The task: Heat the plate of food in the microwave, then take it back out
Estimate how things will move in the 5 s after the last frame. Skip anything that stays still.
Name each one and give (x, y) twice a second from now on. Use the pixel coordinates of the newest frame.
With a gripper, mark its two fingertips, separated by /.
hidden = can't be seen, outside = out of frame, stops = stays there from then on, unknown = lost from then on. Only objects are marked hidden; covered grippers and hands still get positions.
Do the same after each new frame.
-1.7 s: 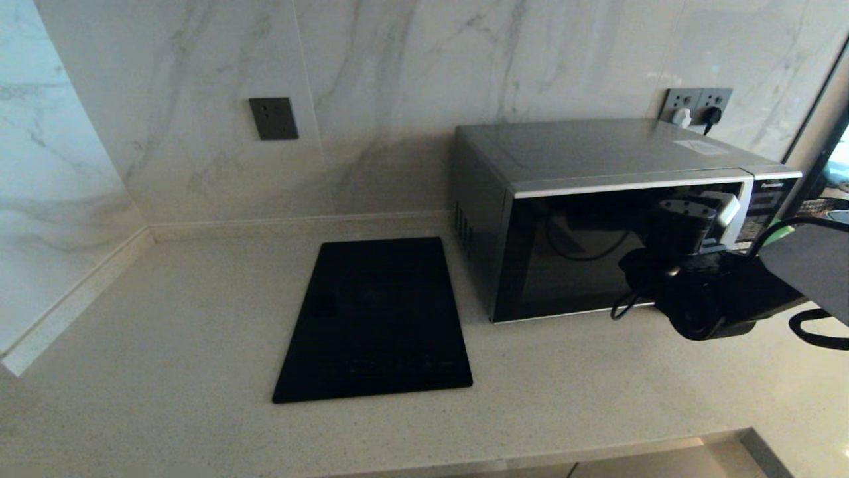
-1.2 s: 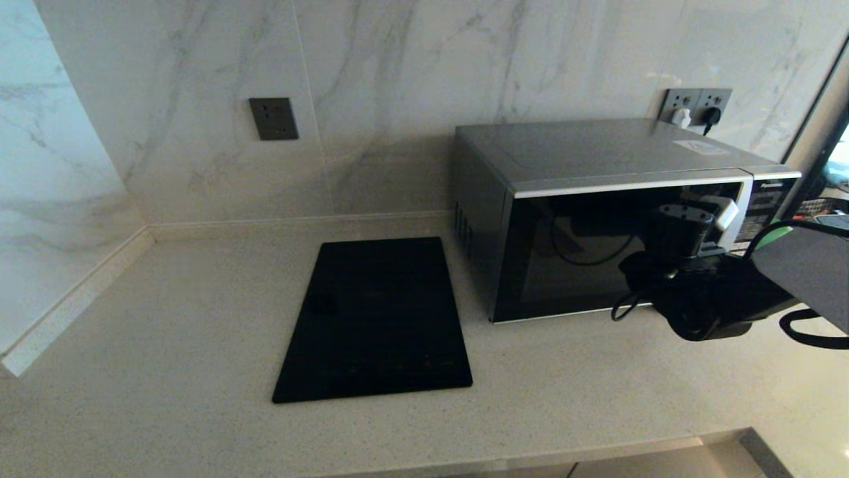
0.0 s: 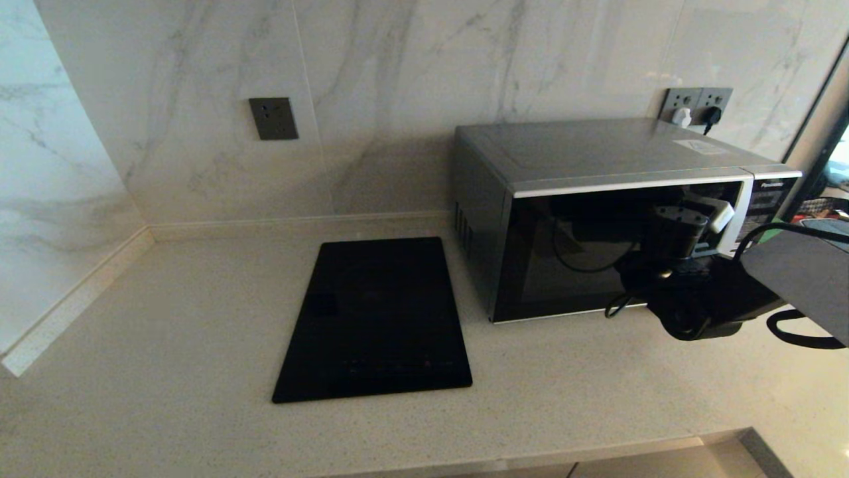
robot's right gripper: (728, 252)/(764, 265) (731, 253)/(764, 265) (735, 252)/(767, 265) (742, 256)/(775, 269) (746, 254)/(780, 267) (733, 251)/(766, 264) (726, 251)/(728, 252) (749, 224)/(751, 224) outside outside (828, 103)/(832, 102)

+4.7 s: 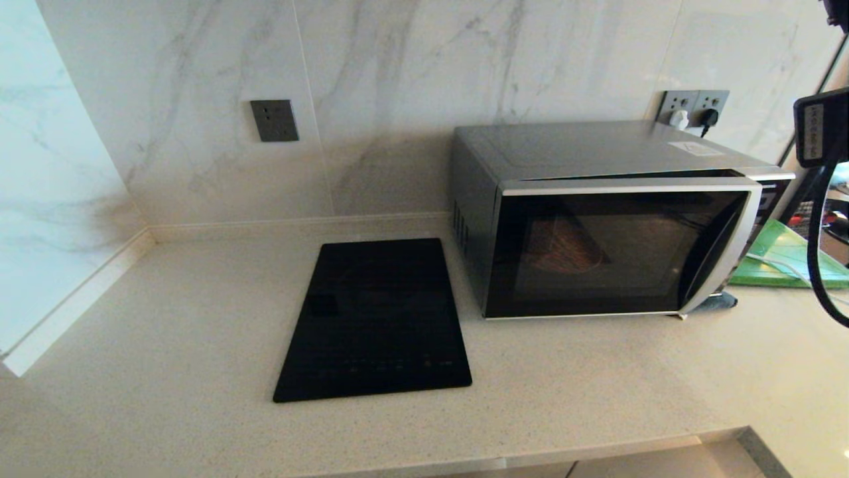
robot's right gripper: outside (834, 90)/(837, 89) outside outside outside (787, 144)/(789, 145) (759, 147)/(761, 147) (736, 155)/(737, 156) (726, 161)/(728, 162) (724, 167)/(725, 167) (735, 181)/(737, 181)

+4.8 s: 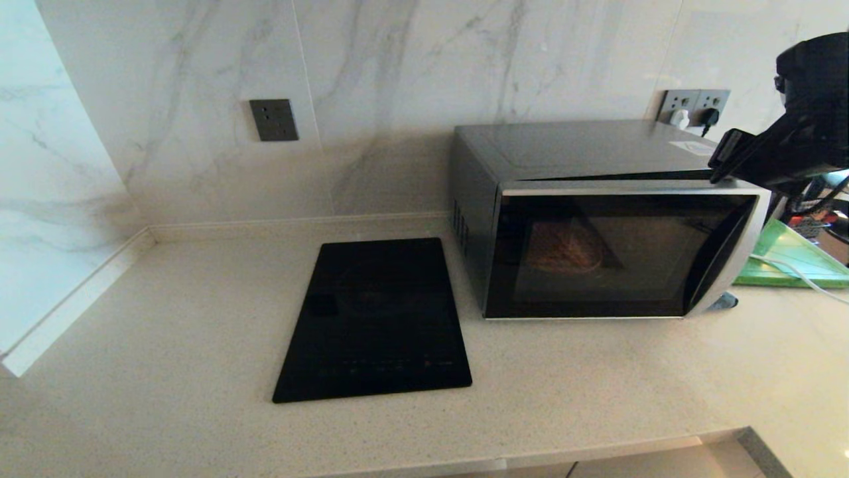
microwave door: (618, 252) (631, 261) (653, 285) (660, 311) (656, 330) (646, 346) (632, 356) (614, 364) (594, 372) (556, 374) (564, 374)
robot's right gripper: (729, 176)/(731, 177) (746, 192)/(748, 193) (768, 206)/(770, 207) (785, 214)/(787, 214) (722, 265)/(724, 266) (709, 272)/(711, 273) (679, 284)/(681, 285) (656, 293)/(658, 293) (637, 303)/(639, 303) (633, 306)/(635, 307) (614, 316)/(616, 317)

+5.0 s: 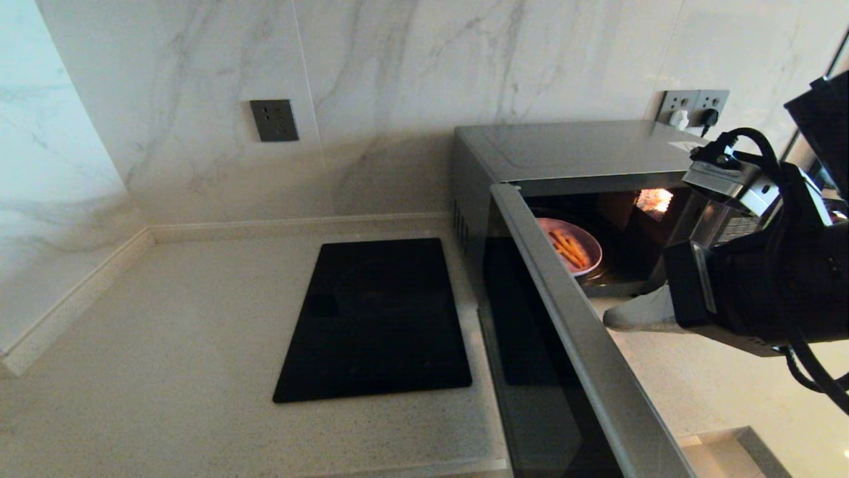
robot's right gripper: (614, 316)/(616, 317) (612, 317)/(614, 318) (679, 280)/(681, 281) (713, 287)/(715, 289) (667, 278)/(668, 279) (627, 259)/(628, 260) (621, 271)/(622, 272) (618, 274)/(619, 275) (614, 273)/(615, 274) (614, 273)/(615, 274) (604, 263)/(627, 285)

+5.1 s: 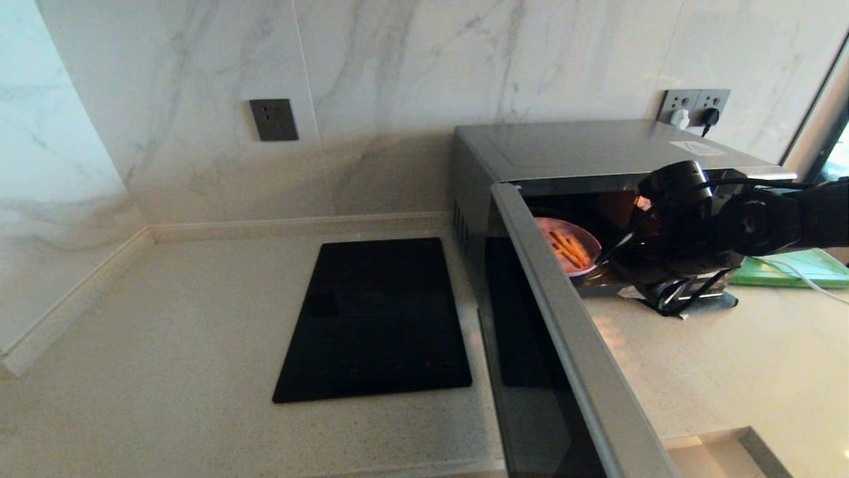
robot's right gripper: (600, 262)/(627, 289) (593, 263)/(624, 299) (587, 272)/(620, 309) (587, 269)/(620, 307) (589, 257)/(622, 298) (581, 258)/(613, 298) (579, 266)/(611, 306) (578, 272)/(610, 311) stops

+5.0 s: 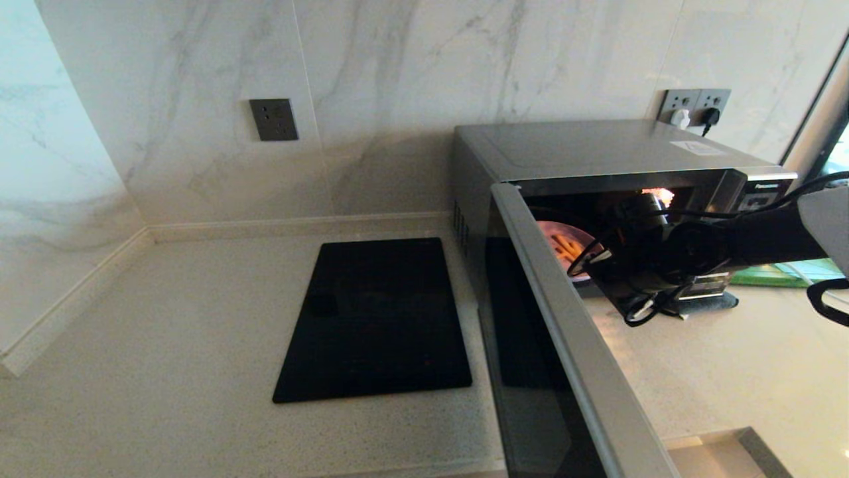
purple plate of fries: (564, 251) (565, 251) (566, 251) (568, 253) (570, 258) (578, 266) (602, 290) (691, 311) (787, 330) (848, 342) (848, 344)
robot's right gripper: (583, 271)/(616, 311) (581, 276)/(612, 313) (590, 285)/(602, 299) (598, 285)/(600, 287) (603, 279)/(604, 280) (615, 286)/(616, 287) (653, 313)/(654, 314) (745, 339)/(747, 341) outside outside outside

